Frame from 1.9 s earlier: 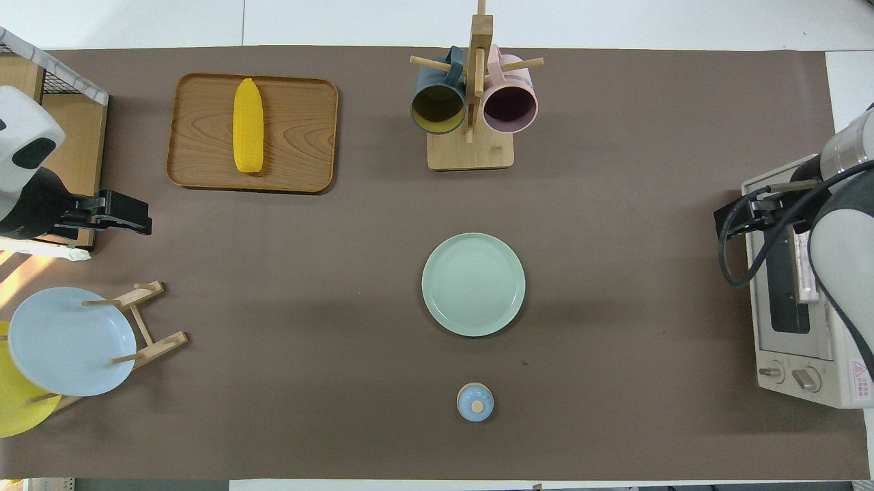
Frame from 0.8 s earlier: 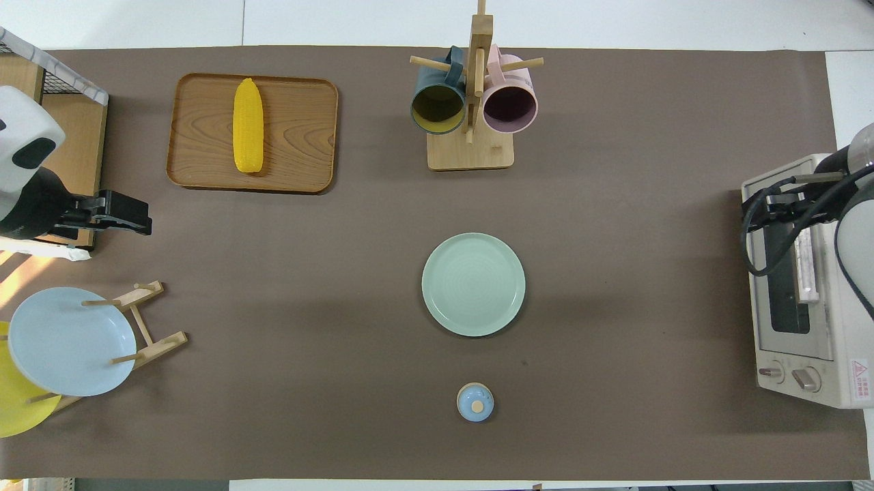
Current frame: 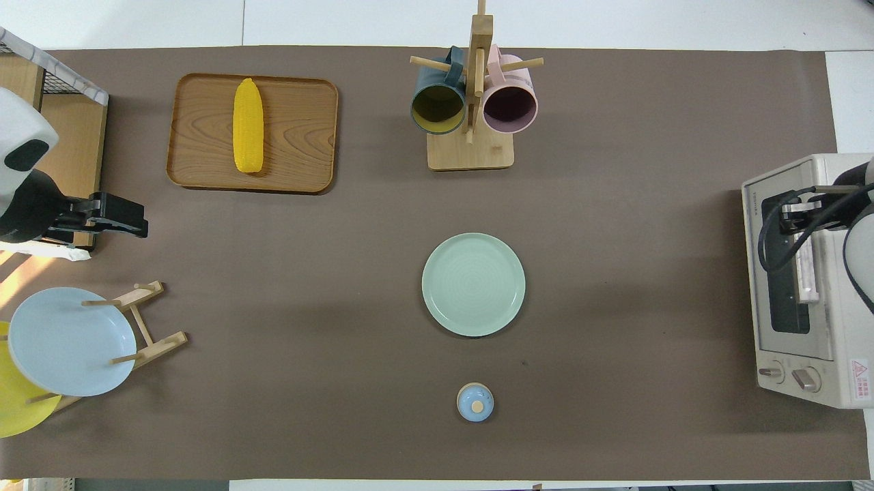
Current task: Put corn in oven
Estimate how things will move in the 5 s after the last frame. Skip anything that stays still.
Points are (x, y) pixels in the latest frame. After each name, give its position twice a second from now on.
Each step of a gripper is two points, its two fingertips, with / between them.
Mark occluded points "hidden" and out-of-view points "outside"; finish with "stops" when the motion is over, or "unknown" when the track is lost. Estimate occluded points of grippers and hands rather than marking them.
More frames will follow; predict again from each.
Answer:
yellow corn cob: (249, 125) (249, 125) (249, 125) (249, 125) (249, 125) (249, 125) (248, 118) (278, 141) (384, 222) (455, 259) (472, 267)
toaster oven door with glass window: (785, 259) (785, 259) (785, 259) (773, 262) (737, 264) (722, 265) (712, 267) stops
robot's left gripper: (139, 218)/(69, 224) (171, 196)/(107, 201) (223, 160)/(170, 160) (264, 134)/(217, 132) (270, 132)/(225, 128) (262, 131)/(235, 128) (260, 118)/(233, 119) (291, 153)/(258, 159) (404, 219)/(372, 227) (473, 257)/(443, 266) (488, 265)/(460, 273)
robot's right gripper: (797, 234)/(796, 234) (802, 245)/(802, 245) (806, 250)/(805, 250) (785, 250)/(785, 250) (715, 253)/(715, 253) (670, 254)/(669, 254) (654, 257)/(653, 257) (636, 247)/(635, 247) (674, 242)/(635, 240) (730, 234)/(665, 236) (718, 235)/(655, 236)

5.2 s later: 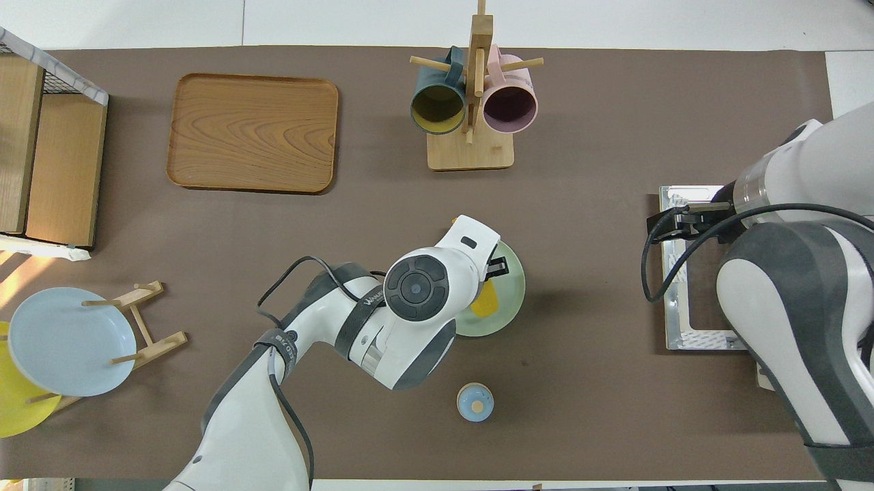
yellow corn cob: (472, 267) (471, 282) (471, 282) (471, 282) (473, 282) (477, 280) (496, 266) (536, 239) (649, 233) (722, 254) (753, 253)
light green plate: (472, 284) (472, 284) (472, 284) (472, 284) (472, 284) (472, 283) (484, 271) (517, 246) (637, 237) (709, 256) (739, 256)
robot's left gripper: (487, 265)/(460, 273) (489, 273)/(445, 283) (395, 231)/(341, 240) (206, 165)/(146, 175) (142, 194)/(77, 200) (157, 208)/(90, 209) (135, 224)/(62, 224) (117, 221)/(44, 222) stops
robot's right gripper: (717, 235)/(655, 236) (717, 235)/(655, 236) (683, 231)/(624, 233) (520, 227)/(461, 232) (437, 248)/(397, 256) (438, 271)/(409, 277) (428, 280)/(426, 281) (464, 253)/(463, 253) (576, 220)/(574, 220) (654, 235)/(653, 235) (697, 241)/(696, 241)

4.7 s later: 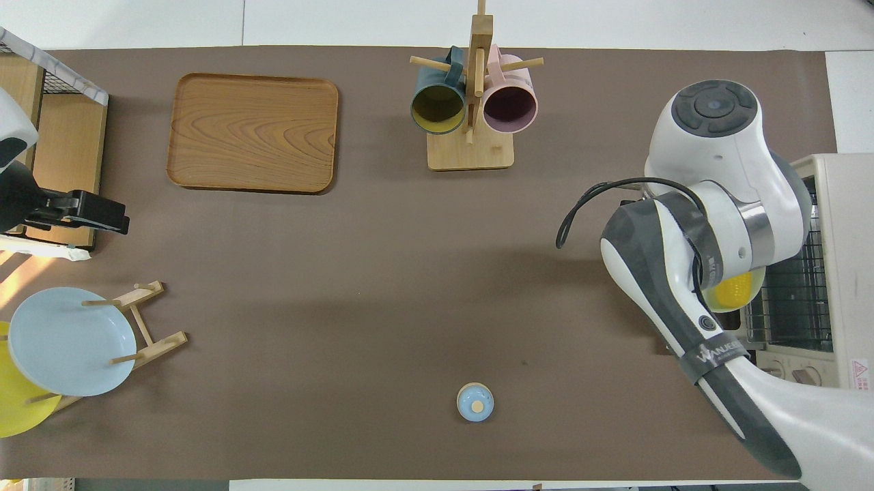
yellow corn cob: (727, 254) (767, 253) (792, 252) hidden hidden (796, 254) stops
light green plate: (713, 256) (753, 256) (778, 255) hidden hidden (792, 258) stops
robot's right gripper: (673, 238)/(671, 238) (710, 242)/(708, 241) (728, 244)/(726, 243) (732, 251)/(721, 250) (743, 248)/(713, 245) (668, 230)/(656, 230) (628, 251)/(628, 251) (640, 262)/(639, 262) (644, 265)/(643, 264) (652, 266)/(651, 266) (659, 263)/(658, 263)

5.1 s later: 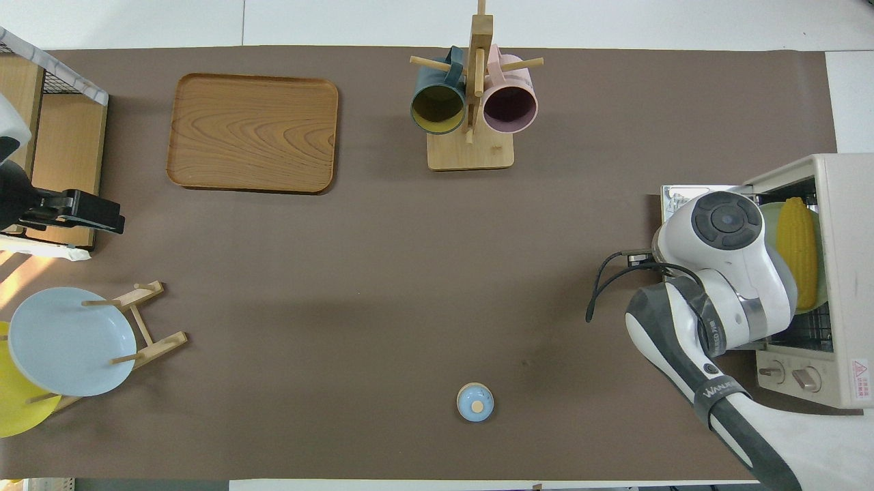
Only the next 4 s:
toaster oven door with glass window: (710, 267) (730, 265) (762, 262) (772, 261) (780, 260) stops
robot's right gripper: (665, 260)/(664, 260) (706, 247)/(706, 247) (768, 242)/(767, 243) (798, 254)/(797, 254) (792, 252)/(772, 254) (781, 242)/(713, 251) (788, 225)/(717, 236) (784, 220)/(714, 230) (786, 218)/(716, 227)

